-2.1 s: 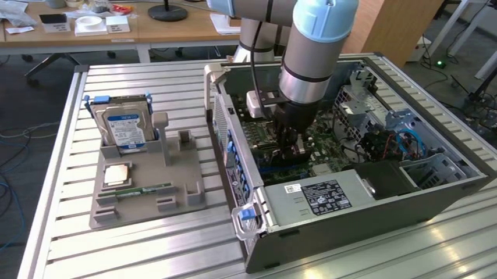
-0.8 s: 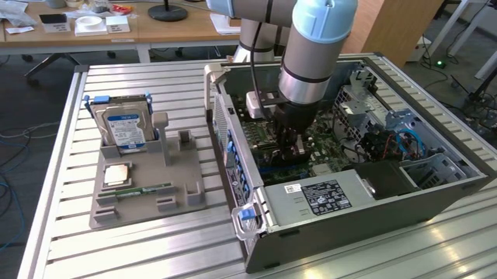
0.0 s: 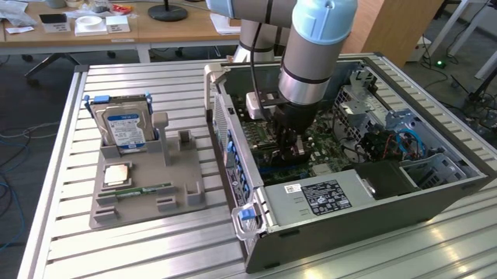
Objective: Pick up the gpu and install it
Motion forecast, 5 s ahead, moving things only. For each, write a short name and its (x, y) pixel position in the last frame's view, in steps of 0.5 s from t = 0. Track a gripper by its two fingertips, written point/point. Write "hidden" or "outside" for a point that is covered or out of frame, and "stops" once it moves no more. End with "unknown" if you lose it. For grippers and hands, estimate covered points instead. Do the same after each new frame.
gripper: (279, 157)/(282, 163) (279, 157)/(282, 163) (279, 157)/(282, 163) (279, 154)/(283, 165) (279, 153)/(284, 164) (281, 147)/(285, 158) (283, 140)/(288, 151) (284, 133)/(290, 145) (286, 127)/(292, 139) (288, 122)/(293, 133) (288, 121)/(293, 133)

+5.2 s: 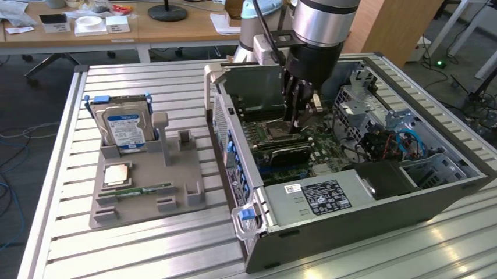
gripper: (288, 121)/(293, 133) (288, 121)/(293, 133) (288, 122)/(293, 132) (290, 125)/(291, 129) (290, 127)/(291, 127) (290, 127)/(291, 127) (290, 129)/(290, 130) (289, 133)/(289, 133) (288, 136)/(288, 136) (287, 139)/(287, 139) (286, 140)/(286, 141)

